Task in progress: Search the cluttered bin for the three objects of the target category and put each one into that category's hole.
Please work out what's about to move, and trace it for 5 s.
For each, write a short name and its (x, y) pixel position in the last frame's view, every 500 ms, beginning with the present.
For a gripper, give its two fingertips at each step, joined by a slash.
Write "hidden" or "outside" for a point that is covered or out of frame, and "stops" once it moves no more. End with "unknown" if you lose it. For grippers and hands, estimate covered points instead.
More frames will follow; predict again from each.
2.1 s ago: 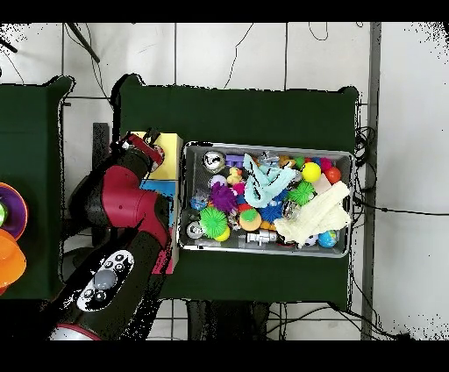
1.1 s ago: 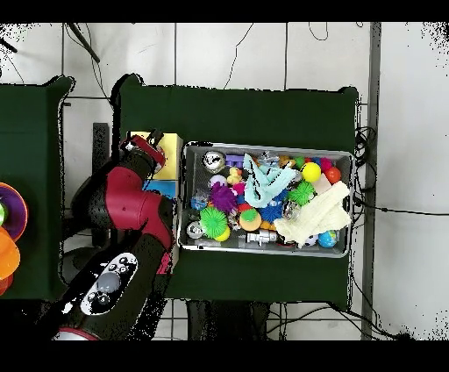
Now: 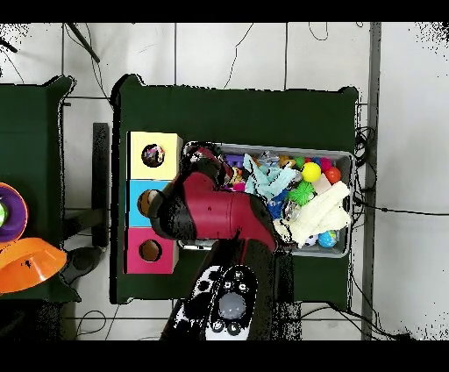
orange plastic bowl: (25, 265) (96, 212) (110, 159) (98, 118) (93, 117) stops
gripper: (223, 147)/(223, 147) (215, 159)/(215, 159) (211, 162)/(211, 162) (208, 165)/(222, 168) (208, 166)/(222, 169) (205, 166)/(218, 169) (216, 161)/(230, 164) (243, 164)/(258, 167) (246, 174)/(261, 177) (231, 180)/(245, 181) (220, 191)/(234, 189)

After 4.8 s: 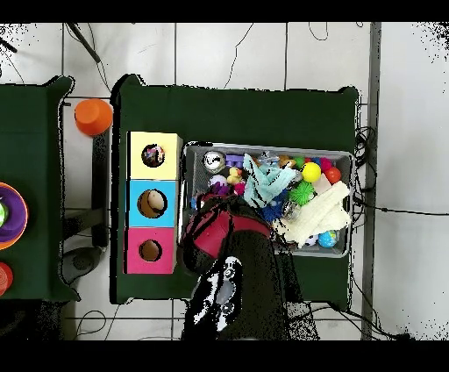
purple spiky toy: (226, 198) (229, 200) (232, 201) (235, 201) (236, 201) (239, 206) (237, 213) (235, 219) stops
gripper: (221, 186)/(235, 185) (225, 198)/(238, 196) (238, 203)/(251, 201) (243, 204)/(257, 203) (243, 204)/(257, 203) (249, 210)/(262, 208) (263, 212)/(276, 210) (282, 216)/(296, 215) (287, 219)/(301, 218) (289, 220)/(303, 219) (297, 224)/(311, 224)

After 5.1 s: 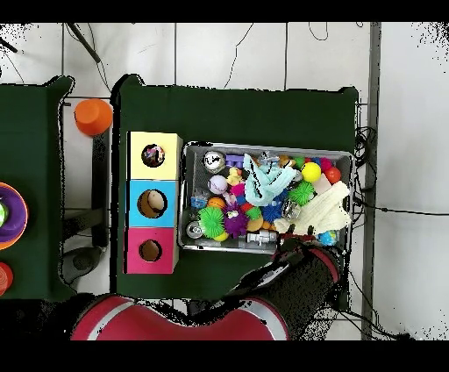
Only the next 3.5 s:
gripper: (300, 226)/(314, 226) (304, 227)/(318, 228) (306, 221)/(319, 223) (306, 213)/(319, 216) (307, 212)/(320, 216) (307, 208)/(319, 214) (310, 205)/(321, 212) (314, 203)/(323, 212)

